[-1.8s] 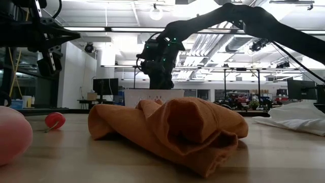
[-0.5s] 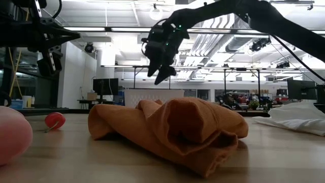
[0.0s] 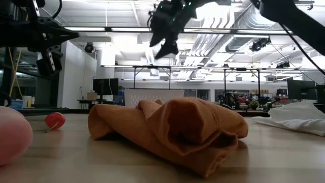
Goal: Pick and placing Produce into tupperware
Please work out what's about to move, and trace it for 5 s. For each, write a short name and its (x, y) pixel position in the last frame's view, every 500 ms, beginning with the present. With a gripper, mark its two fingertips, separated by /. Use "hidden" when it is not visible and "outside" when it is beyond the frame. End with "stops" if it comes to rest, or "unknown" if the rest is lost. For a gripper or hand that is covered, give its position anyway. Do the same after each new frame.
robot's left gripper: (77, 27)/(77, 27) (76, 26)/(76, 26) (76, 26)/(76, 26) (75, 26)/(75, 26) (75, 26)/(75, 26) (75, 26)/(75, 26) (73, 25)/(73, 25) (70, 24)/(70, 24) (69, 24)/(69, 24) (68, 23)/(68, 23) (67, 21)/(67, 21)
robot's right gripper: (150, 47)/(155, 58) (158, 2)/(159, 14) outside outside outside/(185, 2) (179, 12)/(184, 16) (173, 28)/(179, 31) (167, 38)/(179, 42) (170, 53)/(187, 55) (169, 85)/(187, 86) (170, 99)/(187, 99)

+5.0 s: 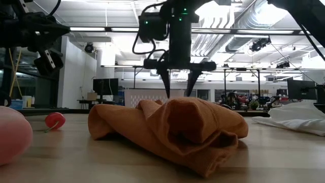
robot's left gripper: (67, 21)/(67, 21) (67, 21)/(67, 21) (67, 21)/(67, 21) (67, 21)/(67, 21) (66, 20)/(66, 20) (65, 19)/(65, 19) (65, 19)/(65, 19) (64, 18)/(64, 18) stops
robot's right gripper: (170, 99)/(187, 99) (168, 100)/(184, 101) (166, 96)/(183, 97) (167, 93)/(184, 94) (167, 102)/(184, 102) (163, 104)/(184, 105) (167, 104)/(187, 104) (165, 104)/(185, 104) (164, 111)/(187, 111) (164, 118)/(186, 118) (165, 119)/(187, 118)

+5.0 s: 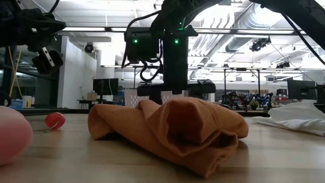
robot's right gripper: (165, 119)/(187, 118) (167, 119)/(183, 118) (167, 111)/(182, 110) (167, 109)/(184, 108) (166, 109)/(185, 108) (167, 109)/(186, 108) (166, 112)/(185, 111) (168, 113)/(186, 112) (172, 114)/(190, 112) (170, 115)/(188, 113) (172, 115)/(186, 113)

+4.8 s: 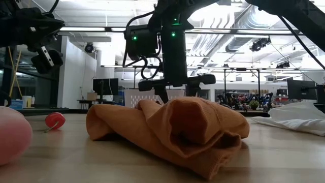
orange cloth: (171, 132) (171, 132) (171, 132) (171, 132) (171, 132) (171, 129) (171, 129) (171, 129) (171, 129) (171, 127) (171, 125)
orange toy food piece: hidden hidden (177, 102) (178, 100) (178, 98) (180, 89) (182, 85) (185, 86) (187, 86) (187, 81) (186, 73)
robot's right gripper: (172, 115)/(186, 113) (173, 114)/(187, 113) (172, 112)/(186, 111) (171, 101)/(185, 99) (171, 100)/(186, 98) (174, 86)/(188, 84) (175, 87)/(188, 84) (179, 87)/(193, 84) (181, 88)/(196, 86) (182, 89)/(196, 86) (180, 74)/(193, 72)

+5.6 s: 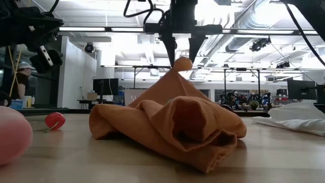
orange toy food piece: (183, 65) (183, 80) (189, 82) (201, 88) (206, 89) (207, 89) (207, 90) (216, 103) (219, 110) hidden hidden
robot's right gripper: (175, 67)/(189, 66) (175, 83)/(190, 82) (181, 84)/(196, 85) (191, 89)/(206, 92) (196, 91)/(211, 93) (197, 91)/(214, 94) (195, 91)/(211, 94) (204, 101)/(221, 102) (208, 111)/(225, 113) (219, 113)/(241, 112) (212, 112)/(235, 113)

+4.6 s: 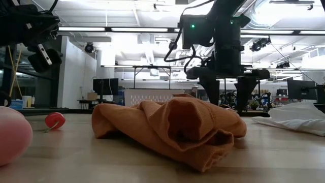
orange toy food piece: hidden hidden hidden hidden hidden (233, 116) (234, 114) (231, 99) (227, 76) (228, 56) (223, 48)
robot's left gripper: (54, 9)/(54, 9) (54, 9)/(54, 9) (54, 9)/(54, 9) (53, 8)/(53, 8) (52, 8)/(52, 7) (51, 7)/(51, 7) (51, 7)/(51, 7) (51, 7)/(51, 7) (51, 7)/(51, 7) (64, 18)/(64, 18) (78, 28)/(78, 28)
robot's right gripper: (216, 113)/(239, 113) (211, 112)/(234, 113) (214, 116)/(237, 116) (216, 119)/(237, 119) (219, 119)/(235, 119) (224, 119)/(239, 118) (224, 119)/(239, 118) (223, 104)/(238, 105) (219, 71)/(233, 76) (222, 51)/(231, 59) (225, 45)/(228, 53)

